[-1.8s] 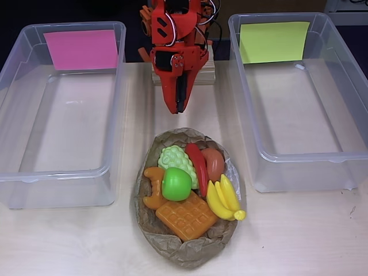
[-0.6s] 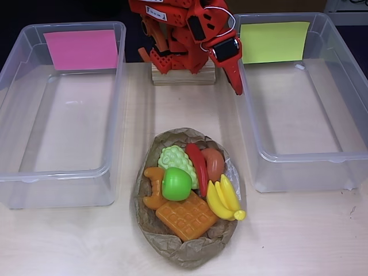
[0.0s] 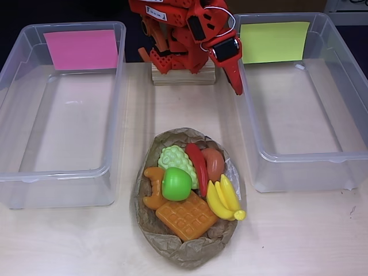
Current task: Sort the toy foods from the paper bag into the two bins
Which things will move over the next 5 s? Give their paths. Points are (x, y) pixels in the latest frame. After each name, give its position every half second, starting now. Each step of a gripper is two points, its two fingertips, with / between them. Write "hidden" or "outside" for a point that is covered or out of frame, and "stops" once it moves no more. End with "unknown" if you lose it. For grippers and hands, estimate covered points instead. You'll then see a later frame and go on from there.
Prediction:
green toy apple: (177, 184) (177, 184) (177, 184) (177, 184) (177, 184) (177, 184) (177, 184) (177, 184) (177, 186) (180, 189) (177, 164)
gripper: (236, 93)/(236, 93) (232, 96)/(232, 96) (225, 102)/(225, 102) (198, 112)/(198, 113) (186, 113)/(186, 113) (179, 112)/(179, 112) (179, 104)/(179, 104) (200, 154)/(197, 177) (188, 159)/(169, 200) (184, 175)/(170, 201) (188, 171)/(180, 193)

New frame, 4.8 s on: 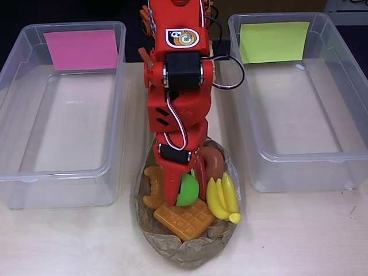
green toy apple: (183, 190) (167, 125) (129, 77) (75, 63) (80, 76) (85, 89) (89, 100) (85, 103) (82, 105) (83, 105) (81, 108)
gripper: (186, 177)/(176, 198) (188, 135)/(178, 155) (134, 61)/(110, 69) (88, 62)/(64, 70) (85, 97)/(65, 111) (83, 94)/(52, 118) (87, 67)/(49, 83) (187, 108)/(150, 131) (204, 155)/(159, 159) (223, 184)/(172, 185) (233, 204)/(193, 191)

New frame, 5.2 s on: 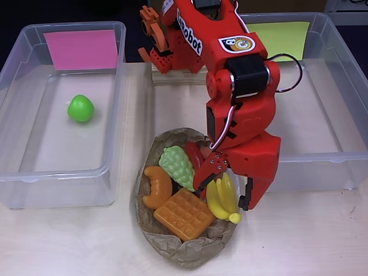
green toy apple: (81, 109) (85, 103) (76, 113) (77, 112) (77, 110) (82, 106) (80, 108) (82, 107) (86, 100) (88, 92) (90, 85)
yellow toy banana bunch: (223, 200) (223, 200) (222, 206) (200, 166) (178, 126) (117, 82) (66, 87) (67, 116) (77, 121) (82, 118) (86, 115)
orange toy waffle: (185, 214) (185, 214) (190, 220) (192, 216) (194, 212) stops
gripper: (248, 209)/(208, 198) (256, 211)/(212, 201) (244, 222)/(217, 216) (234, 202)/(219, 198) (213, 164)/(194, 162) (138, 87)/(120, 84) (63, 95)/(52, 89) (68, 133)/(57, 129) (93, 132)/(70, 125) (79, 114)/(43, 108) (65, 88)/(20, 79)

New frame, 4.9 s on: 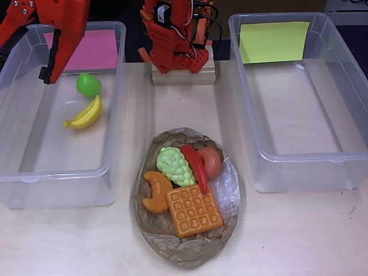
green toy apple: (89, 85) (94, 84) (99, 78) (102, 71) stops
red toy chili pepper: (196, 166) (196, 166) (197, 166) (199, 166) (201, 170) (196, 147) (172, 111) (108, 84) (62, 102) (63, 119) (63, 124)
gripper: (50, 86)/(5, 75) (179, 132)/(145, 138) (207, 157)/(178, 159) (215, 168)/(201, 169) (212, 179)/(204, 179) (209, 168)/(206, 168) (191, 126)/(188, 126) (91, 77)/(89, 76) (60, 114)/(57, 112) (67, 124)/(58, 120) (69, 116)/(57, 110)

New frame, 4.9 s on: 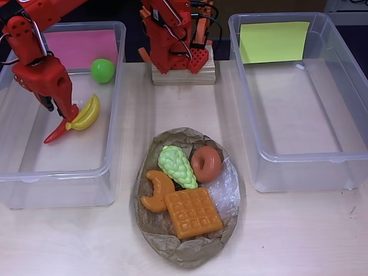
light green toy grapes: (177, 167) (177, 167) (177, 167) (177, 167) (178, 169) (179, 172) (181, 167) (183, 157) (166, 107) (105, 77) (36, 54)
orange toy croissant: (159, 191) (159, 191) (159, 191) (159, 191) (160, 192) (160, 193) (160, 195) (161, 199) stops
gripper: (67, 117)/(56, 112) (81, 94)/(62, 89) (173, 99)/(151, 100) (224, 126)/(205, 128) (216, 158)/(183, 170) (200, 149)/(168, 161) (193, 158)/(171, 167) (194, 148)/(182, 152) (186, 102)/(172, 105) (95, 65)/(80, 63) (55, 58)/(44, 53)

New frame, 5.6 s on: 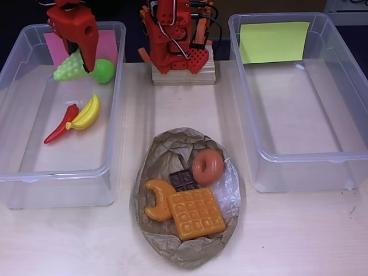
light green toy grapes: (74, 67) (77, 77) (80, 85) (83, 90) stops
gripper: (90, 70)/(82, 65) (94, 84)/(87, 79) (94, 86)/(80, 78) (93, 83)/(72, 71) (69, 62)/(40, 52) (162, 90)/(127, 90) (223, 132)/(190, 132) (235, 158)/(203, 159) (233, 164)/(202, 163) (230, 166)/(200, 164) (230, 164)/(207, 163)

